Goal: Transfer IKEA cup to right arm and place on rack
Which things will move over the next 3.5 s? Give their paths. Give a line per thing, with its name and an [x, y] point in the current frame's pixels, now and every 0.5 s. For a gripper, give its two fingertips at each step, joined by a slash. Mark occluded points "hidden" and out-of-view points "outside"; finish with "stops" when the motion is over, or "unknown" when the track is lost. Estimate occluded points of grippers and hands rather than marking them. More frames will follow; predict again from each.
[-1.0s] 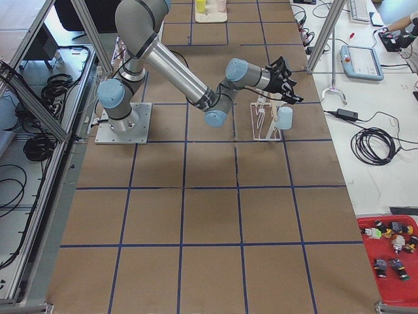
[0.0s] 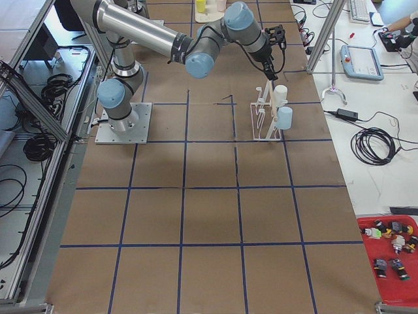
robot's right gripper: [272, 61]/[276, 79] [246, 53]/[248, 69] [230, 40]/[230, 54] [225, 37]/[225, 51] stops

